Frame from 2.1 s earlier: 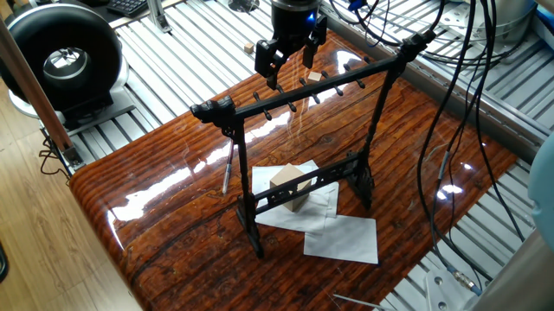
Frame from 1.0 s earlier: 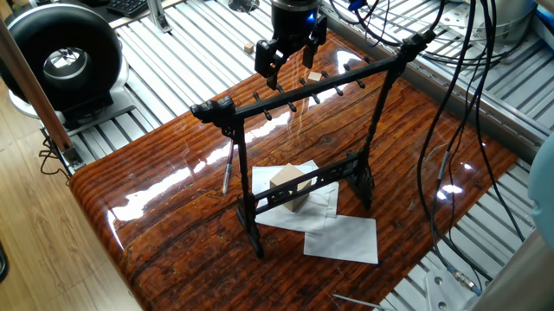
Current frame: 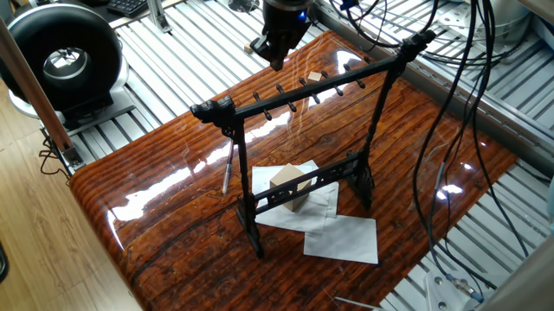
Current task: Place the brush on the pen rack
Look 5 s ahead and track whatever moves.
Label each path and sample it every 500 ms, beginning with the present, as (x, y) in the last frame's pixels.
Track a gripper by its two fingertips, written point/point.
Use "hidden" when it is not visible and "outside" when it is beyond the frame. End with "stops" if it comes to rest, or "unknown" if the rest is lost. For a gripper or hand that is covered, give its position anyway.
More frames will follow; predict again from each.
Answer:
gripper: (275, 69)/(276, 68) (275, 67)/(275, 67) (275, 67)/(275, 67) (274, 68)/(275, 68) (275, 70)/(276, 69) (273, 57)/(273, 57) (264, 34)/(264, 33) (237, 32)/(237, 32) (226, 35)/(227, 35) (219, 35)/(219, 35) (216, 27)/(216, 27)

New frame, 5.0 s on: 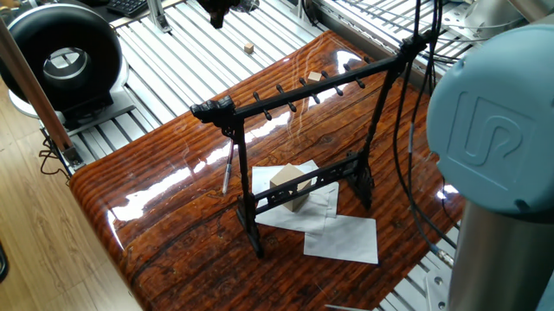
gripper: (216, 27)/(216, 27) (220, 26)/(220, 26) (216, 35)/(216, 35) (212, 48)/(212, 47) (215, 54)/(215, 54) (222, 60)/(223, 60) (225, 63)/(226, 63) (231, 74)/(232, 74) (235, 81)/(235, 81) stops

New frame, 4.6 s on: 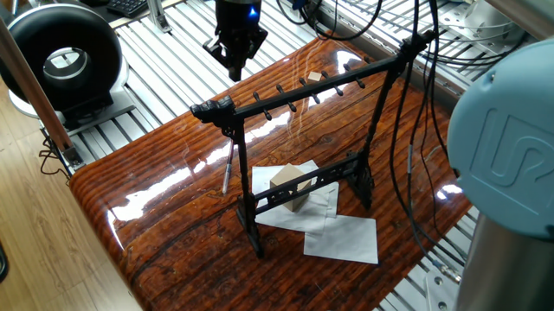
gripper: (234, 80)/(234, 80) (232, 83)/(233, 83) (232, 90)/(232, 90) (239, 96)/(241, 96) (235, 103)/(239, 102) (221, 108)/(223, 108) (212, 112)/(214, 112) (218, 112)/(220, 112) (215, 113)/(217, 113) (213, 113)/(214, 113) (218, 112)/(218, 112)

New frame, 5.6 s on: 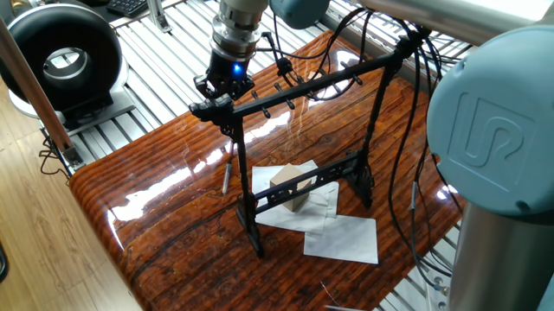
gripper: (218, 111)/(219, 111) (222, 112)/(223, 112) (231, 114)/(232, 114) (232, 114)/(232, 114) (229, 120)/(237, 119) (229, 126)/(239, 124) (225, 129)/(236, 127) stops

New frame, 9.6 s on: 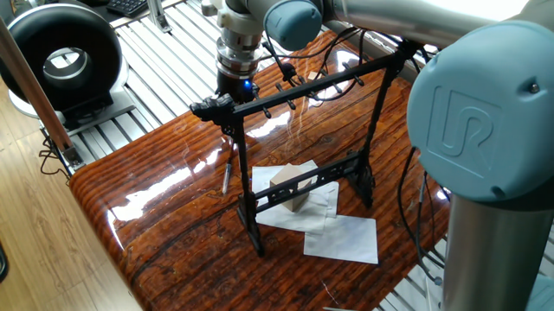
black wooden pen rack: (306, 140) (306, 140) (306, 140) (309, 139) (310, 135) (309, 130) stops
gripper: (222, 126)/(233, 121) (218, 126)/(229, 122) (218, 128)/(229, 124) (220, 128)/(230, 124) (222, 128)/(232, 124) (224, 128)/(235, 124) (226, 126)/(236, 121) (226, 122)/(236, 117) (231, 119)/(241, 114) stops

